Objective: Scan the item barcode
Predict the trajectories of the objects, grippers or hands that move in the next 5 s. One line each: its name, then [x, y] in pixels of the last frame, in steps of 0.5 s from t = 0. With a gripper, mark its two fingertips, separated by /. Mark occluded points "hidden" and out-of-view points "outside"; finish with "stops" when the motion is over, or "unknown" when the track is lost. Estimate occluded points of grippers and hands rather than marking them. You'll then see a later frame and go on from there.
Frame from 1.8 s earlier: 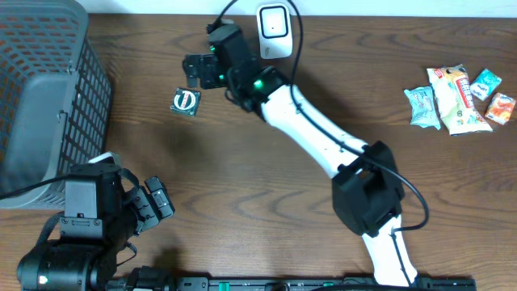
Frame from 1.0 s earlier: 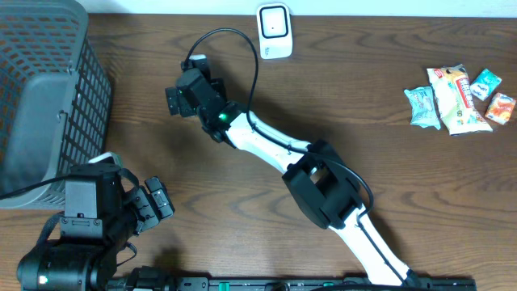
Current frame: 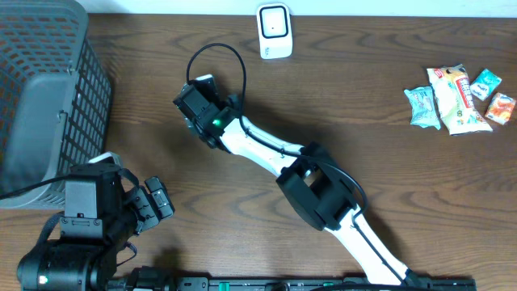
small dark box with white round logo: hidden hidden [187, 99] hidden hidden hidden hidden hidden [213, 93] [217, 98] [241, 114]
robot's right gripper: [197, 113]/[230, 103] [180, 101]/[215, 87] [152, 72]/[188, 58] [168, 92]/[201, 80] [197, 100]/[224, 91] [205, 88]/[228, 80] [212, 78]/[241, 58] [202, 93]/[224, 68] [208, 103]/[225, 82] [211, 100]/[221, 88] [237, 124]/[247, 111]

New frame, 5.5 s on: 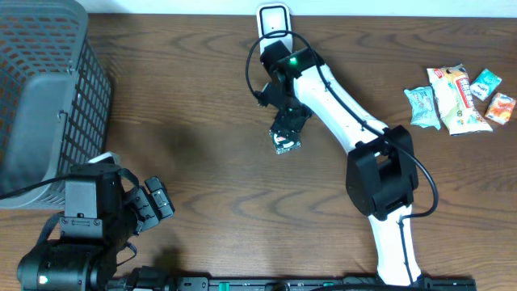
small dark box with white round logo: [285, 138] [285, 138] [285, 138] [285, 138] [285, 138] [285, 138] [285, 138] [283, 139] [278, 140] [274, 141] [273, 135]
robot's right gripper: [289, 138]/[307, 107] [257, 124]/[289, 107] [246, 129]/[278, 115] [244, 123]/[278, 114] [252, 118]/[289, 113] [255, 125]/[292, 121] [268, 135]/[300, 130] [271, 144]/[296, 138] [272, 146]/[291, 142] [264, 156]/[281, 157] [267, 129]/[277, 141]

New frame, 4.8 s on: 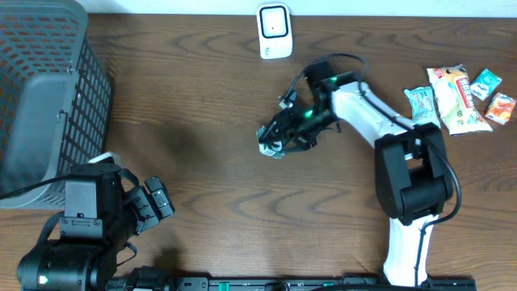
small dark box with white round logo: [271, 142] [277, 124] [285, 109] [309, 99] [308, 98] [306, 99] [304, 100] [302, 101] [300, 103] [300, 105] [296, 111]
robot's right gripper: [262, 141]/[274, 149] [272, 117]/[278, 134] [284, 98]/[287, 118] [312, 85]/[312, 106] [304, 88]/[305, 108] [303, 88]/[304, 109] [303, 88]/[304, 109] [301, 89]/[303, 110] [296, 92]/[298, 112] [295, 93]/[298, 113] [289, 103]/[297, 120]

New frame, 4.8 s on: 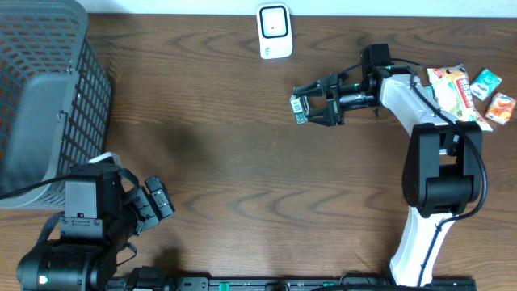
small dark box with white round logo: [300, 107] [292, 113] [292, 93] hidden [275, 69] stops
robot's right gripper: [295, 96]/[299, 115] [284, 110]/[295, 124] [280, 76]/[298, 82] [274, 31]/[297, 36] [274, 29]/[301, 33] [268, 41]/[305, 44] [275, 84]/[311, 85] [281, 130]/[318, 131] [281, 142]/[318, 142] [279, 142]/[316, 143] [270, 130]/[307, 127]

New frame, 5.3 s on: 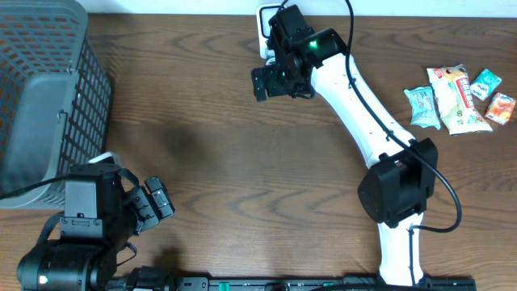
robot's right gripper: [255, 91]/[292, 86] [253, 68]/[288, 65] [261, 46]/[296, 47] [259, 57]/[291, 58] [263, 65]/[288, 65] [268, 67]/[286, 67] [270, 63]/[287, 62] [264, 11]/[283, 10] outside [271, 0]/outside outside

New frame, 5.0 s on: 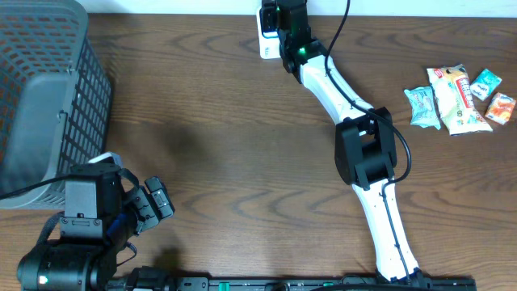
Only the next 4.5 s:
robot's right gripper: outside outside outside [424, 26]/[445, 31] [446, 61]/[480, 72] [432, 74]/[473, 88] [411, 56]/[464, 69] [402, 107]/[460, 115] [399, 179]/[453, 186] [399, 191]/[453, 198]

